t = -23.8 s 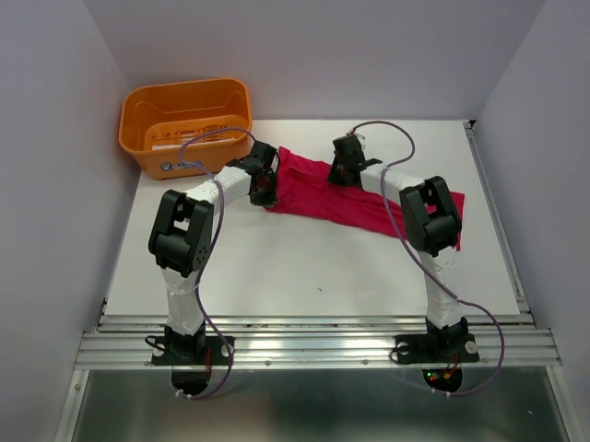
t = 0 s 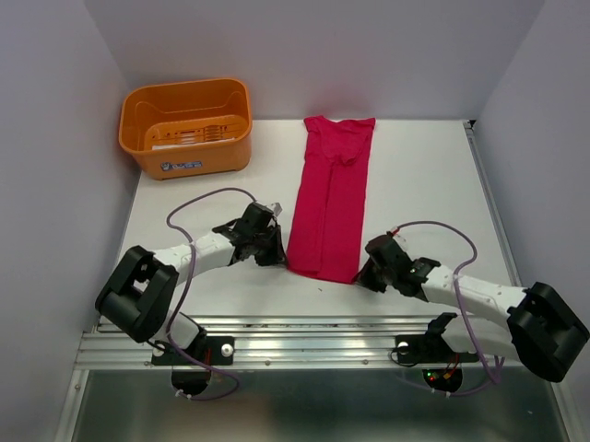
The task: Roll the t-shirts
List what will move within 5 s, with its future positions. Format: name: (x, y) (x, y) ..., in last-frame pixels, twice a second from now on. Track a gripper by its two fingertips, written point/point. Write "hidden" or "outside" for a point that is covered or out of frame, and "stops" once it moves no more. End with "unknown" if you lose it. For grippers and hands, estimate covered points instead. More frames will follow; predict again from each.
red t-shirt: (332, 200) (333, 194) stops
robot's left gripper: (288, 263)/(288, 263) (296, 246)/(296, 246) (301, 237)/(301, 237) (298, 232)/(298, 232) (298, 230)/(298, 230) (291, 215)/(300, 213) (291, 206)/(291, 206) (294, 218)/(294, 218) (296, 225)/(296, 225) (295, 233)/(295, 233) (285, 247)/(285, 247)
robot's right gripper: (354, 279)/(354, 279) (355, 264)/(355, 264) (356, 249)/(356, 249) (362, 240)/(362, 240) (361, 238)/(361, 238) (353, 217)/(365, 223) (347, 239)/(348, 239) (327, 236)/(328, 236) (319, 226)/(319, 226) (342, 236)/(342, 236) (346, 247)/(346, 247)

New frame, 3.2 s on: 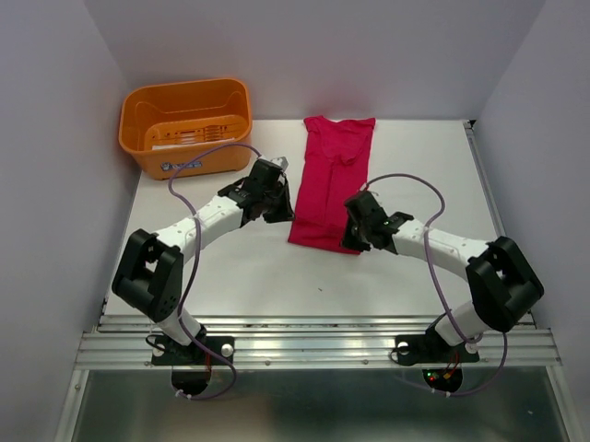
red t-shirt: (333, 186) (333, 186) (332, 186) (332, 186) (333, 193) (335, 199) stops
robot's left gripper: (294, 217)/(294, 217) (295, 221)/(295, 221) (296, 232)/(296, 232) (295, 233)/(295, 233) (280, 259)/(280, 259) (278, 254)/(285, 253) (280, 261)/(293, 258) (291, 263)/(296, 262) (294, 263)/(294, 263) (290, 262)/(290, 262) (285, 264)/(295, 261)
robot's right gripper: (340, 244)/(341, 244) (320, 232)/(321, 232) (328, 224)/(329, 224) (344, 241)/(345, 241) (349, 256)/(350, 256) (362, 253)/(367, 255) (362, 268)/(375, 276) (359, 268)/(366, 273) (363, 270)/(363, 270) stops

